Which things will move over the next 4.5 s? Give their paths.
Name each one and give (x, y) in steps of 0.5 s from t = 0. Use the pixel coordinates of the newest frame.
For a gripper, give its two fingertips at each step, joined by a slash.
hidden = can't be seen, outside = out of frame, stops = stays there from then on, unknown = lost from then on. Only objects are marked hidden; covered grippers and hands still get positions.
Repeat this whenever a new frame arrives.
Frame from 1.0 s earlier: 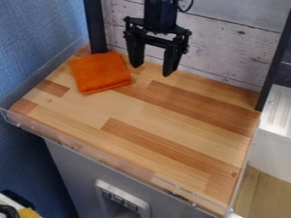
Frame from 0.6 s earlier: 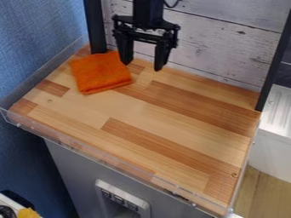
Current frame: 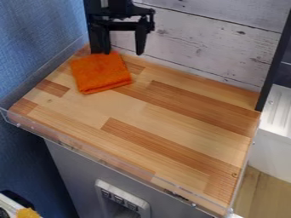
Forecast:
folded orange cloth: (100, 72) (100, 72) (100, 72) (100, 72) (100, 72) (100, 72) (99, 71) (103, 73) (109, 76) (115, 80)
black robot gripper: (106, 54)/(139, 55) (98, 48)/(131, 48) (92, 45)/(125, 45) (100, 58)/(121, 57) (109, 70)/(118, 70) (113, 80)/(118, 79) (112, 80)/(117, 79) (114, 84)/(119, 83) (118, 89)/(122, 89) (122, 94)/(126, 94)

